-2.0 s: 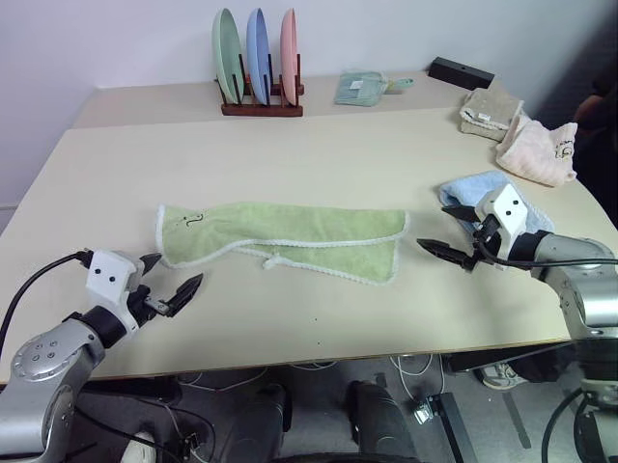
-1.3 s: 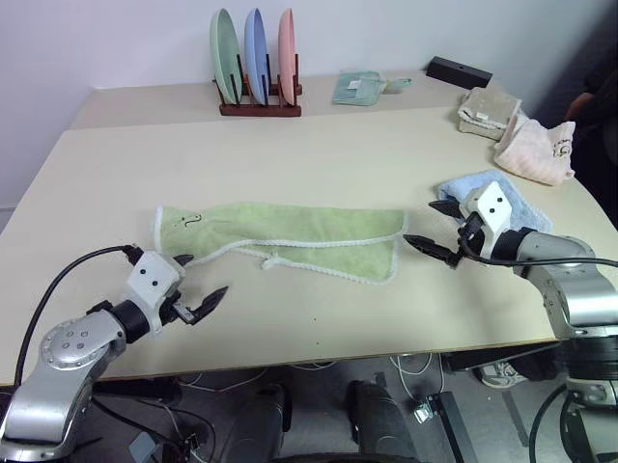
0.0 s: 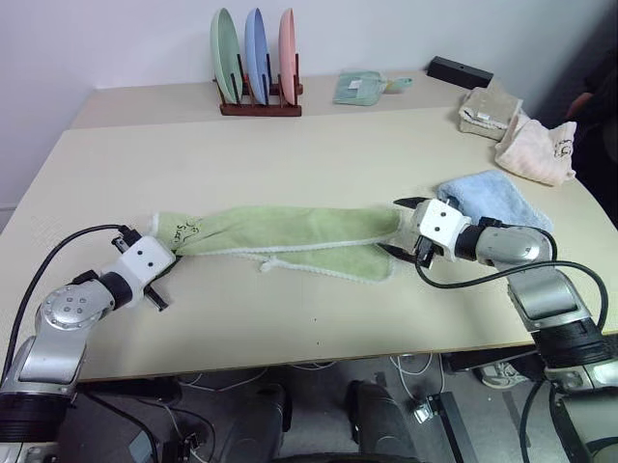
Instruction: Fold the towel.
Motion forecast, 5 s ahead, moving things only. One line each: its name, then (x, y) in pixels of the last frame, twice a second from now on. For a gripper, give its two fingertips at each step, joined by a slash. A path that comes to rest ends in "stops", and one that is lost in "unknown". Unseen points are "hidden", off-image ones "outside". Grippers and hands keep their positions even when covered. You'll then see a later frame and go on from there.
green towel with white trim: (284, 239) (279, 240) (278, 241) (277, 241) (275, 241) (284, 213) (280, 104) (281, 237) (292, 246) (289, 245) (286, 244)
left gripper: (179, 255)/(182, 257) (153, 248)/(178, 276) (158, 256)/(173, 273) (163, 264)/(169, 270) (163, 268)/(167, 271) (161, 220)/(165, 223) (125, 128)/(129, 132) (148, 271)/(154, 275) (155, 250)/(161, 254) (172, 249)/(178, 253) (133, 210)/(164, 222)
right gripper: (393, 202)/(376, 243) (386, 209)/(376, 252) (385, 205)/(376, 247) (385, 201)/(376, 243) (380, 208)/(383, 223) (391, 171)/(395, 179) (429, 81)/(430, 88) (425, 242)/(425, 250) (419, 228)/(418, 236) (407, 223)/(406, 229) (414, 182)/(403, 211)

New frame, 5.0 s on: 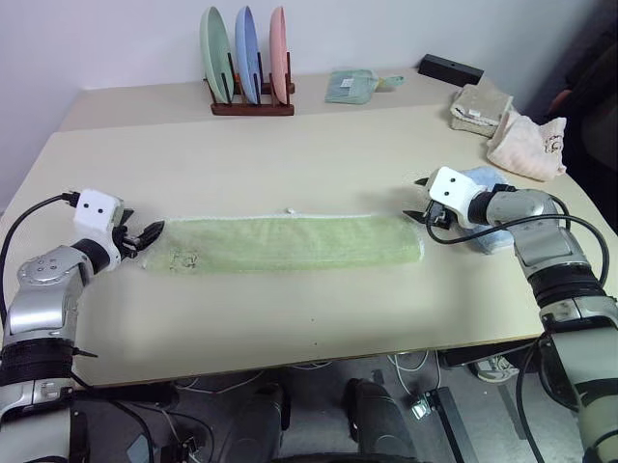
green towel with white trim: (286, 244) (292, 243) (298, 241) (307, 239) (339, 236) (332, 239) (325, 243) (322, 244) (322, 244) (327, 245) (315, 244)
left gripper: (133, 210)/(164, 222) (144, 208)/(177, 223) (234, 232)/(259, 259) (274, 254)/(296, 284) (299, 266)/(319, 296) (295, 264)/(316, 293) (291, 263)/(313, 290) (285, 268)/(309, 290) (228, 287)/(263, 283) (240, 243)/(246, 247) (256, 249)/(262, 251)
right gripper: (414, 182)/(403, 211) (441, 205)/(414, 232) (432, 232)/(415, 249) (433, 231)/(425, 240) (455, 220)/(454, 226) (425, 215)/(419, 225) (394, 209)/(385, 224) (351, 241)/(351, 245) (348, 210)/(336, 250) (336, 213)/(327, 260) (336, 214)/(327, 261)

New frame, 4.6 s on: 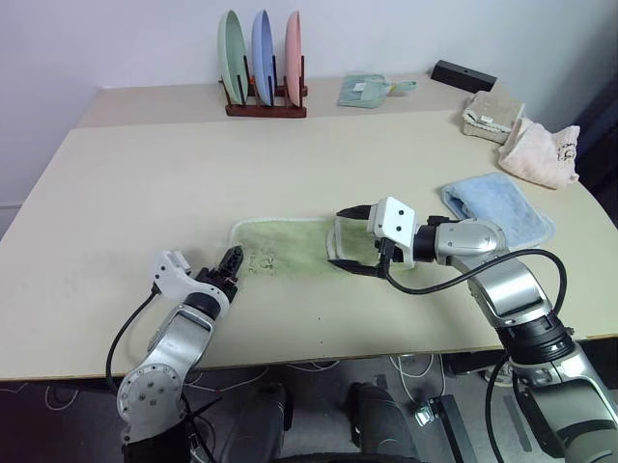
green towel with white trim: (327, 245) (313, 244) (298, 242) (286, 241) (282, 243) (279, 244) (280, 245) (285, 244) (238, 211) (116, 229) (62, 253)
left gripper: (237, 246)/(241, 249) (261, 250)/(267, 252) (286, 254)/(292, 255) (299, 252)/(316, 258) (277, 238)/(291, 243) (260, 232)/(272, 236) (214, 240)/(240, 238) (233, 242)/(250, 241) (215, 214)/(220, 217) (104, 242)/(109, 244) (59, 225)/(97, 225)
right gripper: (336, 213)/(327, 260) (336, 215)/(327, 261) (337, 216)/(327, 262) (339, 217)/(328, 262) (310, 219)/(305, 241) (292, 228)/(291, 232) (311, 225)/(302, 253) (315, 221)/(302, 270) (313, 228)/(301, 279) (312, 227)/(301, 278) (328, 213)/(313, 259)

